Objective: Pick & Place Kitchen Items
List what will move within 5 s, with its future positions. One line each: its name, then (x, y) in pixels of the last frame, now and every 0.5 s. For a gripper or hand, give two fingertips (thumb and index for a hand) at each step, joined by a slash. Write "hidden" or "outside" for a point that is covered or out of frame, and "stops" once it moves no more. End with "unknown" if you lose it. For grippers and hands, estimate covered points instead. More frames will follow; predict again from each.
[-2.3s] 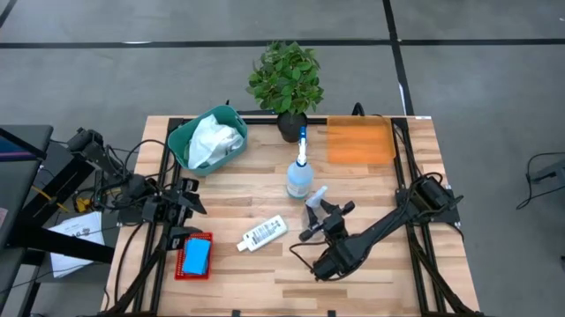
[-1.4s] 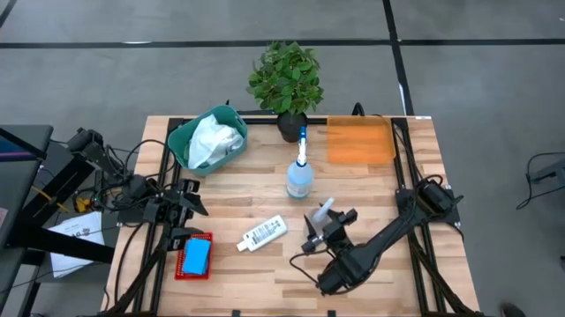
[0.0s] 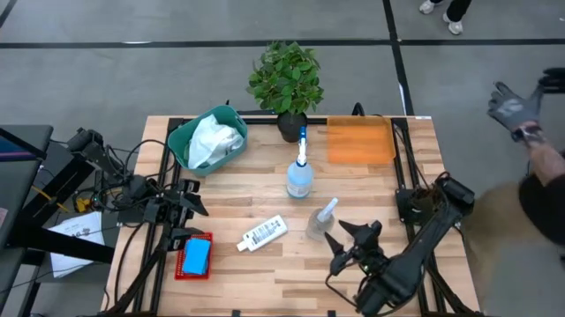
gloved hand on the left: (539, 85)/(496, 83) (473, 61)/(443, 58) (425, 38)/(404, 38) (396, 17)/(379, 19) (376, 2)/(361, 3) outside outside outside outside outside outside
gloved hand on the right: (545, 91)/(539, 81) (493, 67)/(485, 58) outside outside outside outside outside outside outside outside outside
robot's right gripper: (324, 230)/(337, 219) (330, 223)/(340, 213) (321, 263)/(318, 241) (323, 247)/(316, 227) (326, 231)/(318, 212) (327, 226)/(319, 208) (327, 227)/(320, 210) (329, 226)/(323, 208) (326, 225)/(321, 207) (326, 220)/(322, 205) (326, 220)/(323, 207)

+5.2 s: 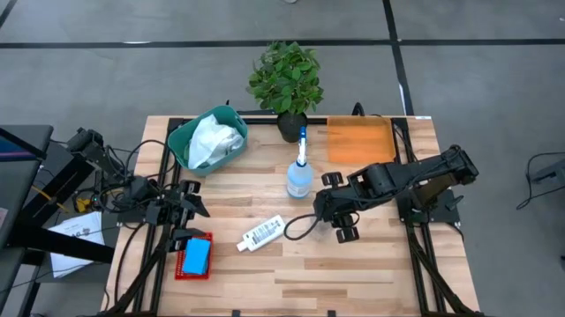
clear plastic spray bottle: (327, 222) (331, 220) (335, 217) (334, 209) (335, 195) (339, 170) (346, 147) (355, 130) (360, 124) (366, 124) (372, 126)
gloved hand on the left: outside outside outside outside outside outside (405, 10)/(415, 17) (494, 29)/(500, 36) (531, 26)/(535, 35) (518, 21)/(523, 30) (519, 48)/(525, 56)
gloved hand on the right: outside outside outside outside outside outside outside (448, 2)/(453, 7) (472, 5)/(478, 10) outside outside
robot's right gripper: (326, 219)/(323, 208) (326, 217)/(324, 211) (330, 217)/(329, 211) (338, 207)/(338, 201) (336, 189)/(338, 184) (349, 153)/(353, 150) (360, 124)/(364, 123) (375, 104)/(380, 105) (376, 102)/(381, 104) (378, 100)/(383, 101) (383, 104)/(388, 105)

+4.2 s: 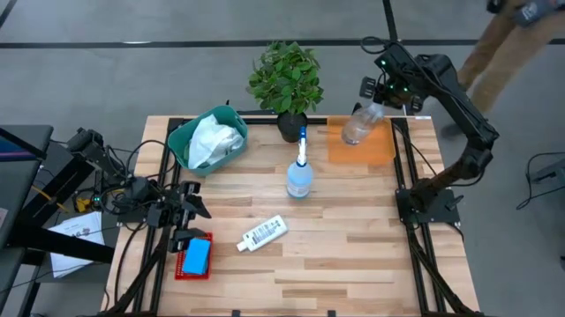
clear plastic spray bottle: (362, 123) (368, 125) (376, 126) (379, 124) (379, 124) (382, 123) stops
gloved hand on the left: (516, 15)/(521, 25) (519, 26)/(524, 33) (516, 83)/(523, 93) outside outside outside outside outside outside outside outside
robot's left gripper: (210, 219)/(207, 235) (209, 218)/(207, 234) (209, 218)/(207, 234) (209, 218)/(207, 234) (209, 218)/(208, 234) (210, 218)/(208, 234) (210, 218)/(208, 235) (210, 219)/(208, 235) (211, 219)/(209, 235) (211, 201)/(211, 218) (211, 201)/(211, 218)
robot's right gripper: (377, 101)/(382, 102) (380, 102)/(385, 103) (385, 105)/(390, 106) (388, 104)/(393, 104) (385, 103)/(391, 103) (387, 101)/(392, 101) (387, 100)/(392, 100) (383, 99)/(397, 98) (373, 88)/(389, 86) (349, 102)/(364, 93) (335, 121)/(350, 112)

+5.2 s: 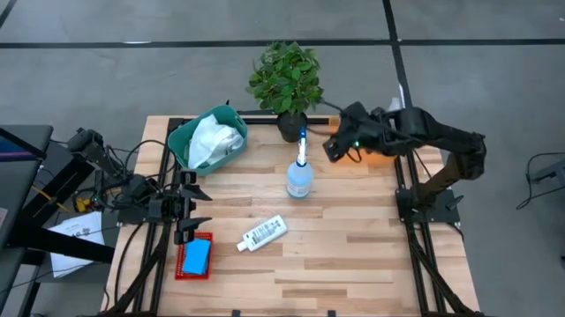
blue trigger spray bottle: (300, 170) (300, 170) (300, 170) (300, 170) (300, 170) (300, 170) (300, 170) (301, 172) (307, 174) (320, 166) (335, 151)
robot's right gripper: (331, 132)/(345, 123) (319, 153)/(332, 142) (298, 167)/(313, 155) (291, 158)/(308, 151) (294, 155)/(311, 150) (295, 148)/(311, 144) (296, 144)/(311, 141) (303, 144)/(304, 143) (306, 150)/(308, 150) (325, 141)/(326, 140) (338, 130)/(339, 130)

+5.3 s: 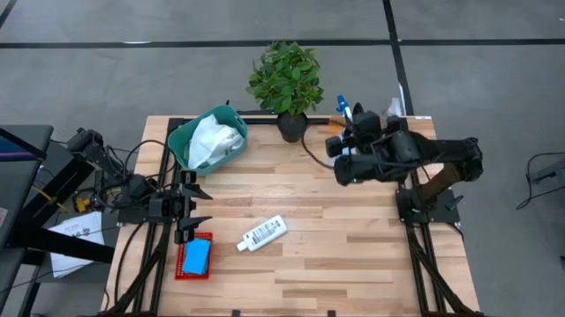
blue trigger spray bottle: (345, 139) (356, 126) (362, 124) (367, 121) (368, 117) (365, 116) (362, 115) stops
robot's right gripper: (347, 115)/(348, 115) (364, 98)/(366, 97) (379, 97)/(381, 97) (382, 93)/(384, 92) (381, 85)/(383, 85) (374, 83)/(375, 83) (368, 84)/(370, 84) (369, 84)/(370, 84) (370, 83)/(372, 83) (368, 84)/(372, 84) (369, 84)/(378, 83)

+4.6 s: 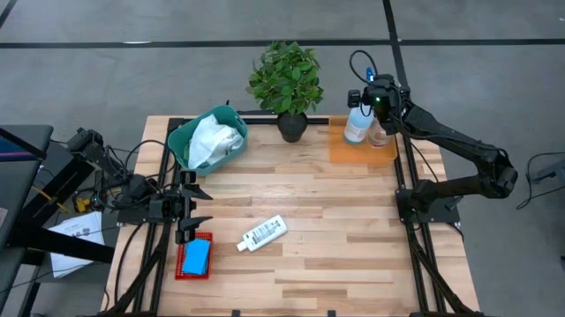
robot's left gripper: (212, 200)/(212, 217) (213, 198)/(213, 215) (213, 198)/(213, 215) (214, 196)/(215, 212) (215, 195)/(216, 212) (225, 173)/(228, 187) (234, 173)/(236, 186) (237, 175)/(239, 188) (237, 184)/(238, 197) (236, 191)/(237, 204) (235, 200)/(234, 213)
robot's right gripper: (369, 84)/(372, 83) (368, 85)/(380, 84) (362, 95)/(378, 91) (351, 124)/(366, 118) (339, 155)/(353, 145) (332, 179)/(345, 167) (330, 187)/(343, 174) (330, 188)/(343, 175) (331, 192)/(344, 178) (328, 195)/(339, 179) (325, 203)/(334, 186)

